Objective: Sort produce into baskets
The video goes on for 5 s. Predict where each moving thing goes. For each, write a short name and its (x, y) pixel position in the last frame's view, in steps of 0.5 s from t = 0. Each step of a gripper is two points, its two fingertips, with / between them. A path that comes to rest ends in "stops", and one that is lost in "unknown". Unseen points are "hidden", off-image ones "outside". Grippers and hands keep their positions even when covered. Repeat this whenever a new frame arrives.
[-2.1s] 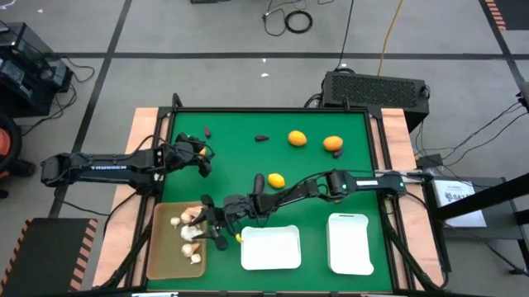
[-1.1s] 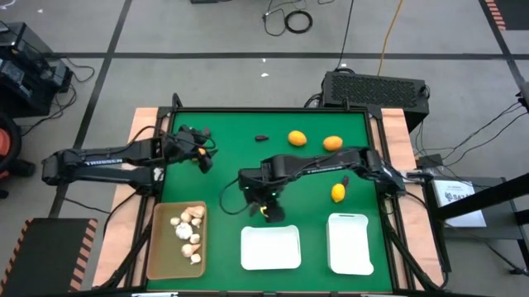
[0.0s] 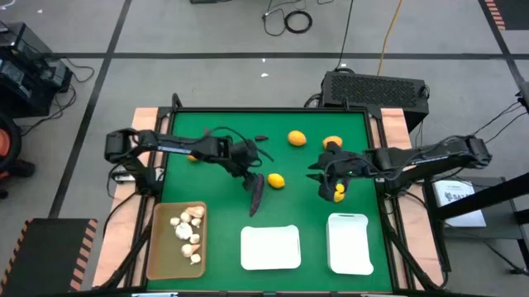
large purple eggplant: (257, 194) (256, 194) (250, 196) (251, 199) (255, 217) (259, 235) (264, 244) (267, 244) (269, 245) stops
robot's left gripper: (248, 174)/(256, 183) (251, 186)/(259, 196) (251, 185)/(259, 196) (252, 187)/(256, 195) (261, 192)/(264, 201) (265, 224)/(266, 235) (277, 234)/(278, 246) (277, 237)/(278, 249) (277, 240)/(277, 252) (279, 232)/(279, 248) (257, 173)/(265, 187)

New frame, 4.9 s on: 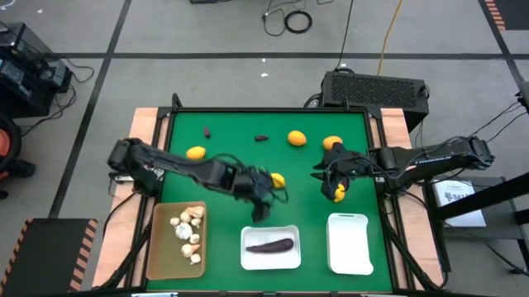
small purple eggplant: (207, 132) hidden (207, 132) (207, 132) (207, 132) (207, 132) hidden hidden hidden (264, 242) (262, 239)
robot's left gripper: (267, 190)/(272, 205) (244, 139)/(252, 151) (206, 118)/(218, 123) (201, 126)/(214, 129) (200, 132)/(212, 135) (203, 132)/(212, 135) (207, 132)/(211, 133) (237, 160)/(240, 163) (260, 226)/(260, 231) (263, 242)/(262, 248) (261, 237)/(258, 252)

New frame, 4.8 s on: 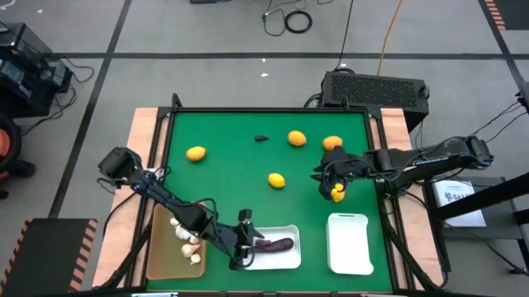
robot's left gripper: (264, 239)/(262, 252) (250, 214)/(247, 229) (244, 174)/(244, 189) (247, 178)/(247, 193) stops
robot's right gripper: (311, 176)/(313, 171) (329, 167)/(333, 163) (347, 174)/(352, 171) (340, 172)/(352, 169) (340, 175)/(353, 172) (338, 181)/(349, 179) (332, 176)/(335, 175) (303, 172)/(304, 171) (274, 204)/(275, 202) (269, 242)/(269, 239) (274, 249)/(275, 242)

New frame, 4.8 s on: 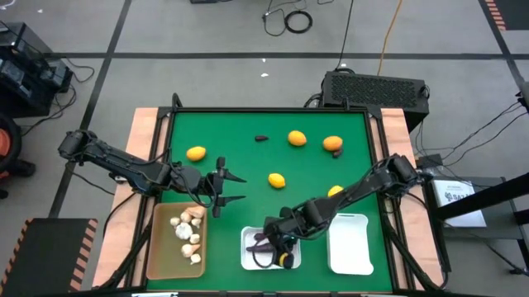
small purple eggplant: (337, 153) (337, 153) (337, 153) (337, 153) hidden hidden hidden hidden hidden hidden (287, 217)
robot's right gripper: (274, 248)/(275, 244) (274, 248)/(276, 238) (279, 226)/(281, 217) (320, 174)/(323, 167) (335, 160)/(344, 151) (330, 153)/(345, 146) (330, 154)/(346, 150) (333, 155)/(345, 152) (337, 154)/(340, 153) (335, 166)/(339, 165) (298, 198)/(300, 197)

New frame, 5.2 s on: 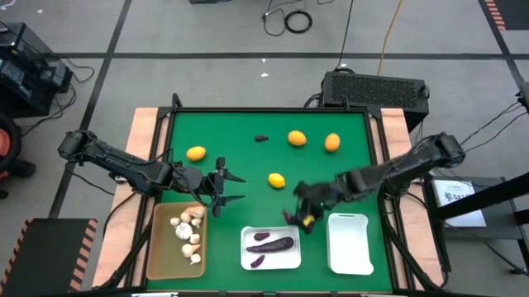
small purple eggplant: (287, 217) hidden hidden hidden (278, 233) stops
robot's left gripper: (246, 182)/(245, 196) (246, 182)/(245, 196) (246, 182)/(245, 196) (246, 182)/(245, 196) (241, 174)/(241, 188) (235, 171)/(237, 184) (234, 168)/(237, 181) (235, 165)/(238, 178) (235, 159)/(238, 171) (248, 146)/(251, 158) (255, 131)/(260, 142)
robot's right gripper: (290, 224)/(291, 222) (279, 262)/(281, 259) (272, 255)/(274, 248) (276, 250)/(278, 239) (264, 202)/(265, 191) (262, 151)/(264, 142) (262, 142)/(263, 132) (265, 140)/(266, 130) (269, 135)/(270, 125) (283, 146)/(285, 136) (304, 170)/(305, 158)

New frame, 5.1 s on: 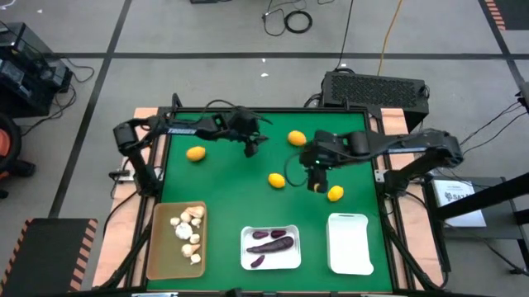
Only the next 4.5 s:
small purple eggplant: (261, 138) (261, 138) (261, 138) hidden hidden hidden hidden hidden (250, 241) (250, 241)
robot's left gripper: (256, 131)/(260, 144) (258, 132)/(262, 145) (258, 134)/(261, 143) (259, 149)/(260, 152) (261, 214)/(260, 218) (270, 239)/(269, 244) (266, 239)/(263, 251) (252, 221)/(248, 235) (231, 189)/(229, 204) (229, 173)/(232, 188)
robot's right gripper: (305, 171)/(307, 159) (304, 185)/(305, 174) (304, 183)/(305, 172) (303, 183)/(304, 172) (304, 188)/(305, 177) (302, 201)/(303, 190) (298, 201)/(300, 190) (292, 200)/(294, 189) (273, 199)/(275, 188) (264, 188)/(271, 174)

